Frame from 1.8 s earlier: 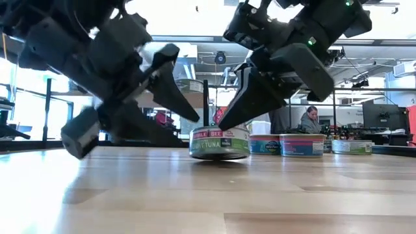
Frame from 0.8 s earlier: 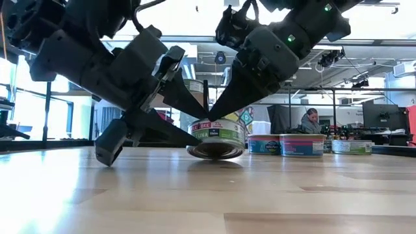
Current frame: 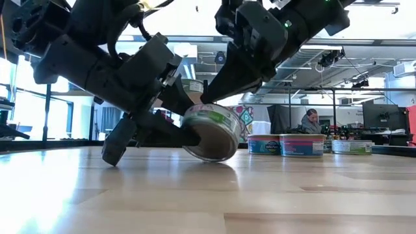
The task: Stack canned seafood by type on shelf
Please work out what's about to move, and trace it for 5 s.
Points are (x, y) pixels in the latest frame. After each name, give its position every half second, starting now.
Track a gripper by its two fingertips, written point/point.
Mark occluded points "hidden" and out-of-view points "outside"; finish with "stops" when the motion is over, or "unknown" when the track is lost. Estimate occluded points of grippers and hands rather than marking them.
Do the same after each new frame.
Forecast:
green and pink Bumble Bee tuna can: (211, 133) (195, 93) (178, 52) (161, 12) (150, 58) (145, 76) (143, 78) (143, 79) (144, 81) (144, 82) (145, 84)
robot's left gripper: (204, 131)/(196, 152) (201, 131)/(196, 146) (172, 64)/(170, 72) (154, 9)/(155, 16) (144, 59)/(142, 64) (142, 73)/(138, 79) (141, 72)/(135, 80) (145, 70)/(139, 81) (149, 71)/(143, 82) (151, 75)/(145, 85) (148, 78)/(144, 86)
robot's right gripper: (202, 101)/(202, 101) (205, 100)/(205, 100) (240, 49)/(240, 49) (244, 51)/(244, 51) (242, 51)/(242, 51) (243, 52)/(243, 52) (242, 66)/(242, 66) (238, 62)/(238, 62) stops

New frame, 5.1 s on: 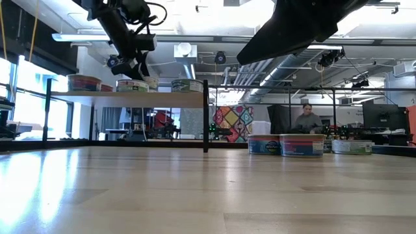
blue and pink salmon can: (302, 146) (302, 146) (302, 146) (302, 146) (302, 146) (302, 146) (302, 146) (302, 146) (301, 144) (293, 137) (285, 130)
robot's left gripper: (148, 79)/(144, 86) (146, 70)/(143, 77) (139, 67)/(138, 71) (134, 82)/(133, 83) (134, 82)/(133, 82) (143, 68)/(143, 68) (167, 41)/(166, 40) (185, 27)/(185, 27) (205, 32)/(205, 32) (204, 35)/(203, 35) (203, 36)/(201, 36)
robot's right gripper: (239, 62)/(239, 62) (239, 62)/(239, 62) (239, 62)/(239, 62) (239, 62)/(239, 62) (239, 62)/(239, 62) (254, 37)/(254, 37) (324, 66)/(324, 66) (330, 118)/(326, 111) (298, 143)/(296, 138) (296, 136)/(296, 135) (281, 96)/(281, 96)

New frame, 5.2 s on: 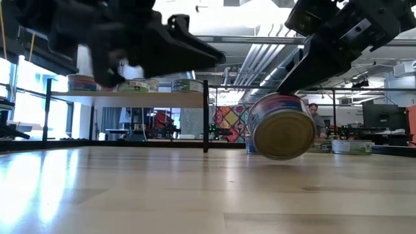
blue and pink salmon can: (282, 127) (283, 126) (288, 131) (283, 120) (221, 68) (169, 43) (133, 57) (103, 69) (99, 73) stops
robot's left gripper: (222, 59)/(217, 63) (264, 92)/(263, 115) (276, 109)/(279, 134) (280, 113)/(284, 125) (244, 73)/(243, 89) (156, 10)/(157, 21) (118, 42)/(118, 52) (105, 59)/(102, 68) (104, 63)/(100, 73) (107, 65)/(102, 77) (111, 68)/(107, 79)
robot's right gripper: (278, 93)/(278, 93) (277, 91)/(277, 91) (276, 89)/(275, 89) (271, 80)/(271, 80) (284, 30)/(284, 30) (294, 27)/(294, 27) (289, 30)/(289, 30) stops

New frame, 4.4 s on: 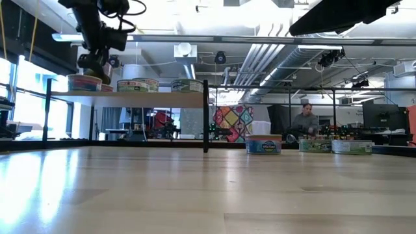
robot's left gripper: (106, 64)/(101, 76) (110, 67)/(106, 79) (110, 67)/(106, 79) (109, 64)/(107, 75) (112, 65)/(117, 69) (157, 43)/(156, 39) (162, 12)/(157, 6) (178, 24)/(172, 22) stops
robot's right gripper: (290, 32)/(290, 32) (290, 32)/(290, 32) (291, 32)/(291, 32) (291, 32)/(291, 32) (290, 33)/(290, 33) (282, 43)/(282, 43) (320, 86)/(320, 86) (346, 132)/(350, 125) (338, 136)/(346, 131) (346, 149)/(348, 146) (341, 146)/(341, 146)

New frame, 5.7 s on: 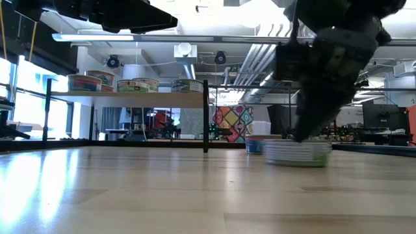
green and white tuna can: (296, 153) (245, 154) (240, 154) (239, 153) (238, 153) (238, 153) (231, 153) (219, 152) (212, 146) (205, 145) (204, 152)
robot's left gripper: (178, 23)/(172, 21) outside (159, 43)/(150, 42) (182, 86)/(174, 94) (203, 101)/(190, 122) (204, 123)/(192, 147) (205, 121)/(193, 145) (213, 113)/(202, 134) (210, 130)/(199, 149) (205, 139)/(194, 154) (199, 145)/(189, 158)
robot's right gripper: (300, 148)/(300, 148) (221, 110)/(221, 110) (246, 138)/(231, 130) (249, 148)/(247, 146) (234, 132)/(234, 132) (222, 118)/(222, 118) (251, 152)/(245, 146) (219, 145)/(219, 145) (200, 126)/(200, 126) (192, 113)/(192, 113) (204, 108)/(204, 108)

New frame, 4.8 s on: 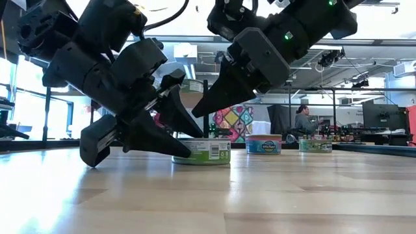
green and white tuna can: (202, 151) (208, 152) (201, 144) (203, 134) (205, 130) (206, 131) (202, 132) (198, 131) (203, 131) stops
robot's left gripper: (202, 141)/(190, 158) (195, 148)/(194, 149) (192, 126)/(192, 126) (195, 115)/(195, 115) (199, 114)/(199, 114) (204, 108)/(204, 108) (201, 99)/(197, 106) (198, 106)/(191, 124) stops
robot's right gripper: (194, 115)/(194, 114) (226, 105)/(225, 105) (240, 127)/(228, 116) (227, 137)/(217, 121) (224, 158)/(212, 127) (211, 146)/(209, 128) (207, 133)/(207, 123) (198, 127)/(201, 121) (206, 130)/(208, 124) stops

